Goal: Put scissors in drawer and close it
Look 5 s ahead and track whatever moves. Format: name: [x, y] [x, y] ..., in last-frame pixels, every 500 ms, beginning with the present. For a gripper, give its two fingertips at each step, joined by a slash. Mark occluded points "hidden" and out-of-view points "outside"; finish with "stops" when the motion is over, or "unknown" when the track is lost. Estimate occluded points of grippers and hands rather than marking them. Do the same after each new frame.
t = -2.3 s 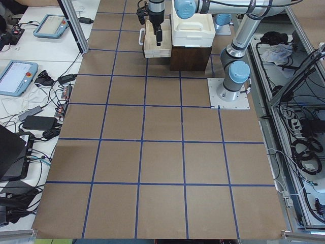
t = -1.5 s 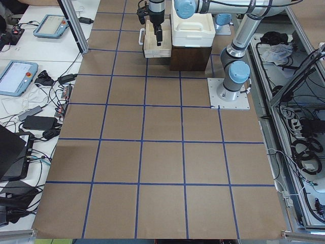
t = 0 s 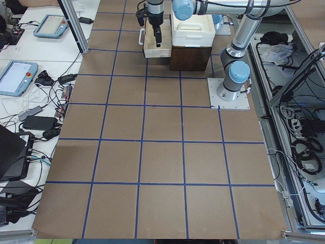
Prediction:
robot's right gripper: outside outside outside [141, 2]/[151, 2] [142, 3]/[151, 3] [143, 5]/[152, 5] [144, 6]/[151, 6] [145, 6]/[151, 6] stops

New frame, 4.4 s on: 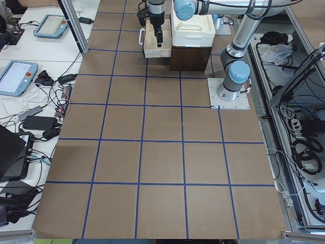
orange-handled scissors: hidden hidden hidden hidden [145, 6] [144, 6] [146, 11] [148, 19] [150, 26] [153, 31] [155, 34]
robot's right gripper: [146, 5]/[149, 5] [146, 5]/[148, 5] [144, 4]/[147, 5] [142, 3]/[145, 3] [142, 3]/[145, 3] [143, 2]/[146, 3] [145, 11]/[149, 12] [149, 22]/[153, 22] [151, 27]/[154, 27] [153, 31]/[157, 32] [156, 35]/[160, 35]

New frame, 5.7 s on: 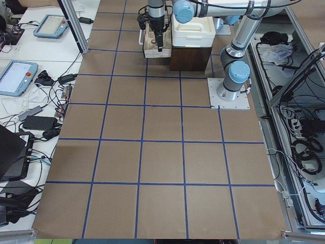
robot's left gripper: [160, 52]/[157, 43] [160, 51]/[158, 42] [161, 51]/[158, 42] [159, 49]/[156, 38] [158, 49]/[156, 38] [148, 47]/[148, 36] [139, 41]/[141, 31] [135, 39]/[137, 30] [133, 42]/[135, 33] [134, 46]/[135, 38] [137, 47]/[138, 39]
robot's right gripper: [158, 37]/[162, 37] [158, 38]/[163, 38] [156, 36]/[163, 37] [147, 26]/[155, 27] [144, 11]/[152, 11] outside outside outside outside outside outside

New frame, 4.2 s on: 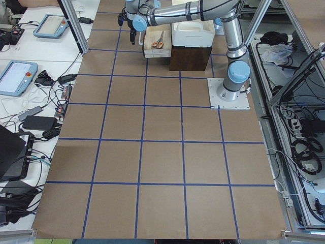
wooden drawer with white handle: [157, 39] [158, 39] [159, 39] [160, 39] [162, 39] [165, 39] [169, 39] [173, 39] [175, 39] [176, 39] [178, 39]
robot's left gripper: [133, 44]/[135, 35] [135, 47]/[137, 38] [138, 47]/[139, 38] [140, 47]/[141, 38] [142, 46]/[142, 37] [145, 46]/[146, 38] [150, 47]/[150, 38] [155, 48]/[155, 40] [158, 49]/[157, 41] [161, 50]/[159, 42] [162, 49]/[160, 41]

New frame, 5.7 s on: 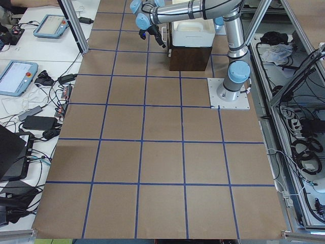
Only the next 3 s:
robot's left gripper: [165, 48]/[163, 41] [167, 47]/[165, 41] [168, 47]/[166, 40] [167, 46]/[165, 40] [154, 46]/[151, 39] [136, 45]/[135, 35] [132, 42]/[133, 32]

